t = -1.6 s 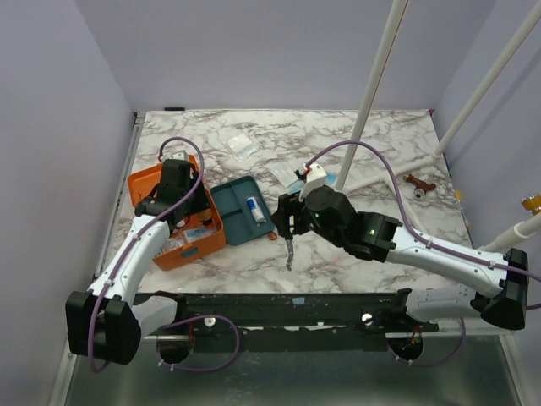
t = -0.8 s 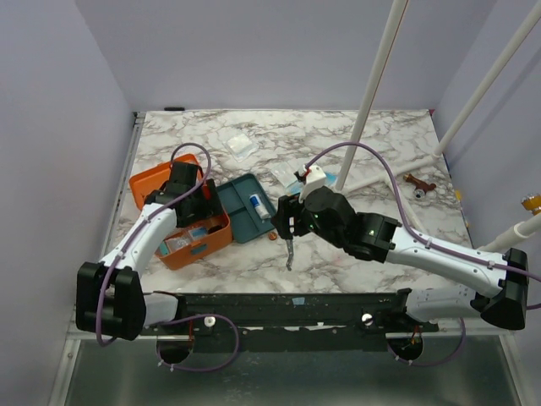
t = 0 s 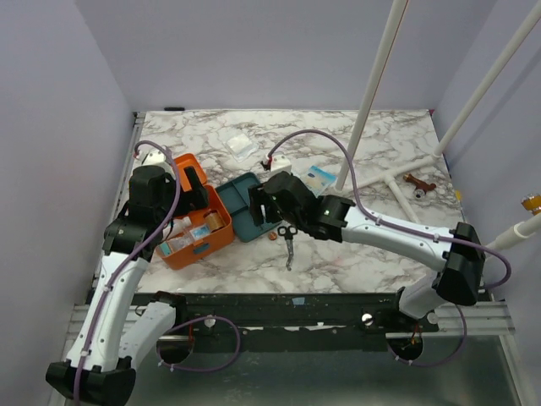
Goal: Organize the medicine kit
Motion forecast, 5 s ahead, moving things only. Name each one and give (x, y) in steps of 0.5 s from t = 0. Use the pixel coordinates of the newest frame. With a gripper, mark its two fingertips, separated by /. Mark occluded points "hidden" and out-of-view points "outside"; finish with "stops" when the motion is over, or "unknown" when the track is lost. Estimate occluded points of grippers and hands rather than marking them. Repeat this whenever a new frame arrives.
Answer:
white gauze packet: (241, 145) (241, 145) (241, 145) (241, 145) (241, 145) (239, 145) (239, 148) (248, 154) (252, 161) (249, 164) (248, 167)
robot's left gripper: (174, 198)/(205, 191) (177, 213)/(208, 213) (192, 220)/(220, 224) (195, 219)/(222, 224) (197, 219)/(224, 224) (197, 220)/(224, 224) (198, 220)/(224, 225) (197, 220)/(224, 225) (197, 220)/(224, 225) (190, 219)/(218, 223) (195, 220)/(222, 230)
robot's right gripper: (251, 208)/(272, 200) (240, 165)/(261, 161) (241, 148)/(260, 147) (249, 145)/(265, 149) (247, 145)/(257, 152) (250, 149)/(251, 150) (253, 151)/(253, 151) (258, 151)/(258, 151) (262, 154)/(262, 154) (259, 149)/(259, 149) (256, 157)/(256, 157)

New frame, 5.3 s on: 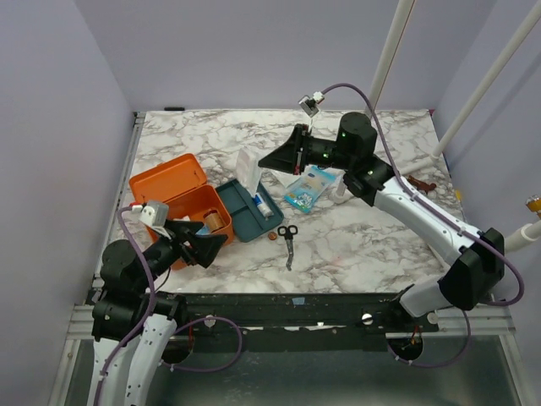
white gauze packet: (249, 171) (260, 194) (256, 220) (249, 242) (237, 251) (231, 249) (217, 222) (198, 211) (188, 217) (185, 234) (182, 239)
robot's left gripper: (203, 223)/(226, 233) (221, 230)/(233, 248) (231, 229)/(235, 254) (234, 234)/(232, 265) (232, 248)/(230, 273) (233, 253)/(233, 254) (217, 223)/(217, 223) (202, 212)/(202, 211) (190, 216)/(191, 215) (179, 231)/(194, 212) (163, 232)/(182, 211)
robot's right gripper: (260, 163)/(260, 163) (280, 190)/(280, 190) (278, 227)/(278, 227) (274, 238)/(274, 238) (261, 239)/(261, 239) (259, 238)/(258, 237) (265, 213)/(274, 204) (281, 215)/(292, 208) (284, 220)/(295, 213) (285, 221)/(296, 214) (280, 218)/(293, 211)

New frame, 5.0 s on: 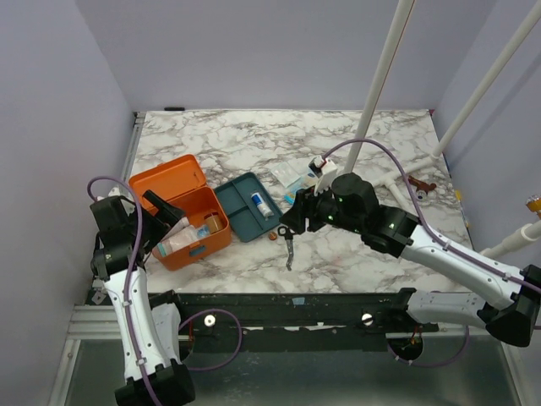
clear bag of white pads: (286, 173) (286, 173) hidden (286, 173) (286, 173) (286, 170) (286, 164) (254, 173) (214, 204) (197, 221) (201, 229)
robot's left gripper: (163, 232)/(182, 211) (169, 230)/(191, 213) (189, 221)/(214, 214) (199, 228)/(223, 226) (203, 228)/(227, 229) (204, 228)/(228, 230) (202, 228)/(225, 229) (181, 226)/(209, 222) (148, 233)/(175, 220) (137, 240)/(163, 221) (135, 242)/(159, 223)
robot's right gripper: (280, 218)/(293, 211) (279, 207)/(295, 202) (281, 184)/(298, 181) (279, 173)/(294, 172) (282, 178)/(291, 177) (287, 178)/(287, 178) (291, 167)/(291, 167) (259, 173)/(259, 173) (218, 206)/(218, 206) (193, 220)/(193, 220) (203, 230)/(204, 225)

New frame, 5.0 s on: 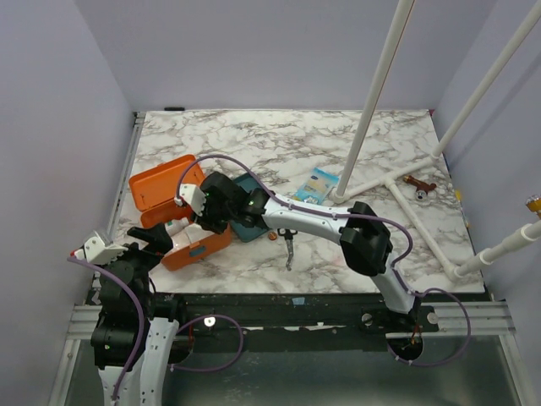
blue printed packet: (314, 191) (314, 191) (314, 191) (314, 191) (314, 191) (313, 190) (310, 190) (293, 186) (255, 185) (214, 199) (187, 221)
robot's left gripper: (135, 242)/(159, 223) (135, 242)/(159, 223) (140, 238)/(166, 221) (144, 237)/(170, 220) (144, 235)/(171, 220) (145, 235)/(171, 220) (145, 235)/(172, 220) (148, 234)/(175, 219) (147, 235)/(174, 218) (128, 248)/(150, 225) (124, 254)/(143, 228)
robot's right gripper: (202, 230)/(204, 224) (209, 205)/(219, 189) (258, 182)/(276, 174) (281, 186)/(301, 186) (299, 179)/(317, 183) (309, 186)/(314, 187) (312, 187)/(312, 187) (290, 176)/(290, 176) (245, 181)/(245, 181) (207, 202)/(207, 202) (178, 224)/(178, 224)

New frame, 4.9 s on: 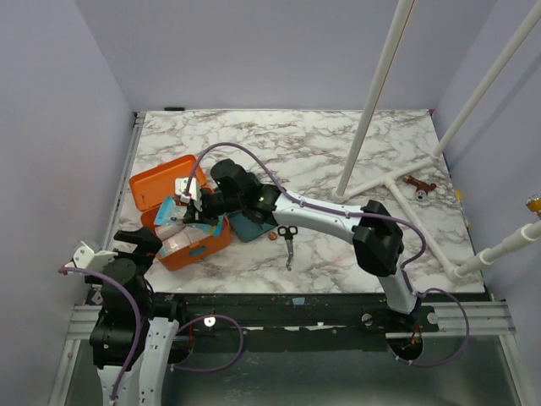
blue printed packet: (188, 217) (183, 233) stops
robot's left gripper: (124, 253)/(144, 227) (122, 257)/(140, 231) (122, 257)/(140, 231) (122, 256)/(141, 230) (128, 248)/(150, 225) (145, 237)/(170, 218) (147, 236)/(173, 218) stops
robot's right gripper: (183, 222)/(183, 222) (176, 237)/(175, 234) (181, 238)/(178, 225) (198, 196)/(206, 178) (246, 207)/(262, 195) (272, 241)/(287, 233) (268, 249)/(281, 243) (265, 239)/(277, 235) (270, 234)/(275, 233) (278, 239)/(283, 238) (273, 233)/(277, 231)

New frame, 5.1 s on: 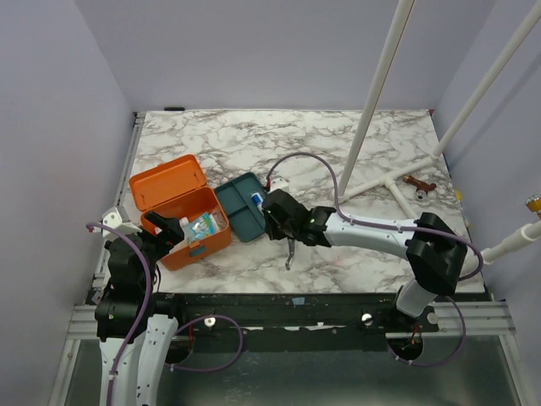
robot's right gripper: (268, 229)/(273, 227) (248, 223)/(253, 220) (245, 228)/(250, 225) (243, 227)/(252, 223) (238, 211)/(250, 206) (247, 211)/(257, 205) (276, 228)/(289, 223) (289, 240)/(302, 238) (289, 246)/(302, 246) (289, 250)/(300, 250) (285, 251)/(291, 251)

